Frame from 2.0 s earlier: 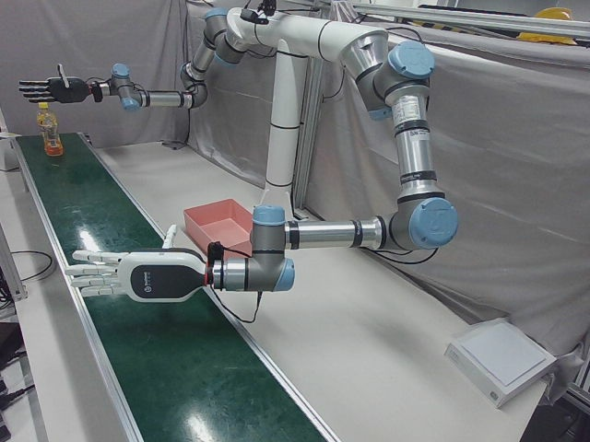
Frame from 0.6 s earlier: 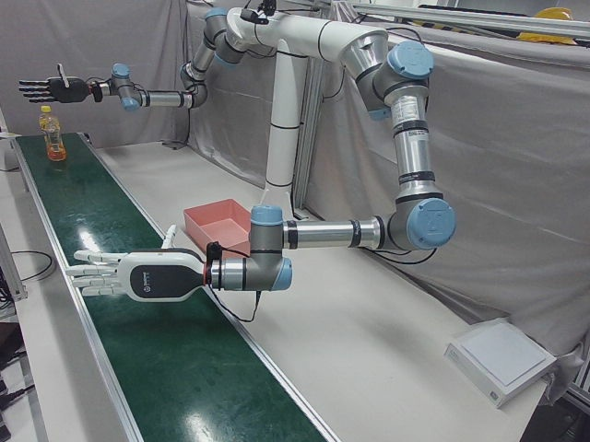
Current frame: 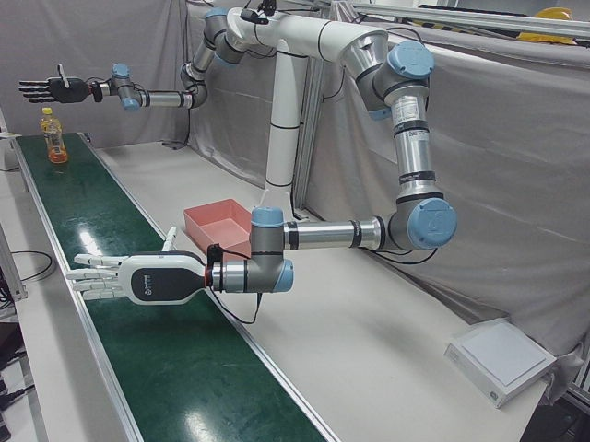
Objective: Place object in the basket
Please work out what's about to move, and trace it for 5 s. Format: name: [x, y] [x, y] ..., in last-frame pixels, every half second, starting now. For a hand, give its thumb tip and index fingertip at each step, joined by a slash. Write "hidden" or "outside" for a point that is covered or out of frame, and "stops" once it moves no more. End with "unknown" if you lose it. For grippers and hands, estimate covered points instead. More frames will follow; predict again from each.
orange drink bottle with yellow cap: [53, 137] [55, 139] [56, 140] [57, 142] [58, 143] [59, 145] [60, 147] [61, 150] [62, 152] stops

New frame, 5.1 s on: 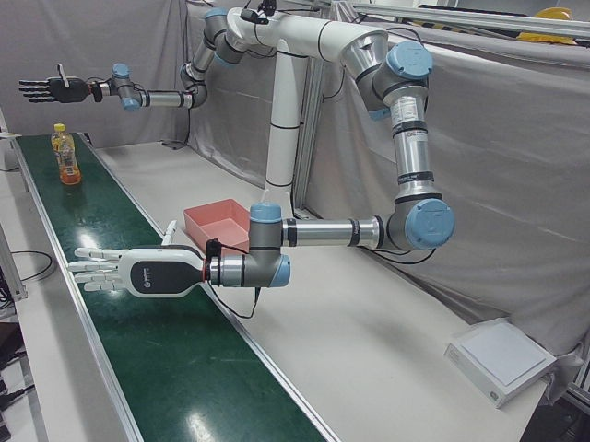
orange drink bottle with yellow cap: [65, 156] [67, 158] [68, 160] [70, 163] [72, 165] [73, 167] [75, 169] [76, 171] [78, 174] [79, 177] [81, 180]

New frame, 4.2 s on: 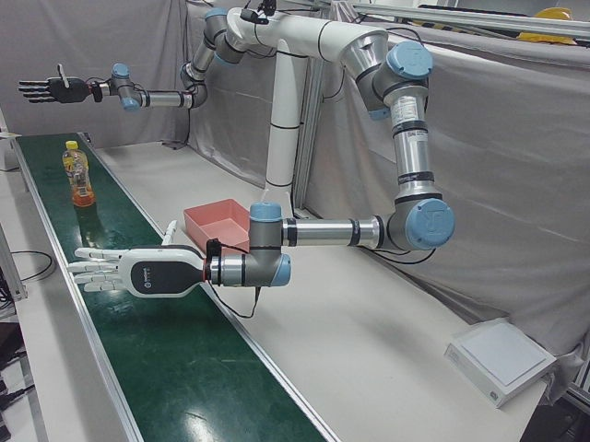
orange drink bottle with yellow cap: [78, 175] [80, 178] [82, 181] [83, 184] [85, 187] [86, 189] [88, 192] [90, 196] [92, 199] [94, 202] [97, 206]
right robot hand: [174, 221]/[76, 251] [174, 221]/[76, 251] [174, 221]/[76, 251] [174, 221]/[76, 251] [174, 221]/[76, 251] [170, 216]/[72, 245] [162, 209]/[66, 237] [152, 202]/[59, 229] [146, 196]/[50, 220] stops

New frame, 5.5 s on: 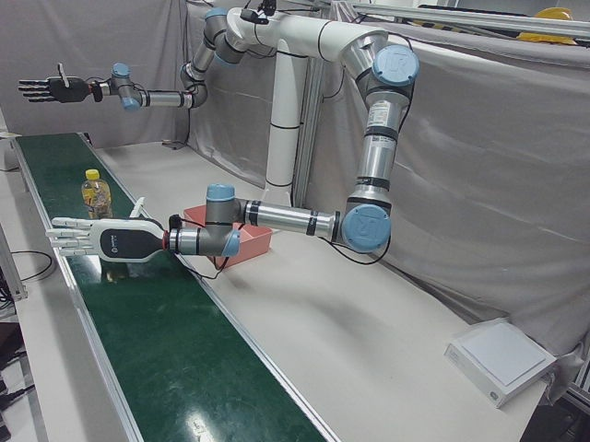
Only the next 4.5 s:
orange drink bottle with yellow cap: [99, 209] [101, 213] [103, 216] [104, 214] [111, 204] [125, 183] [145, 174] [170, 174] [193, 186] [214, 208]
right robot hand: [142, 198]/[53, 221] [137, 197]/[48, 218] [132, 196]/[48, 215] [124, 197]/[67, 208] [124, 189]/[83, 196] [137, 171]/[96, 175] [157, 164]/[118, 168] [181, 165]/[147, 168] [203, 163]/[164, 168] [224, 161]/[171, 168]

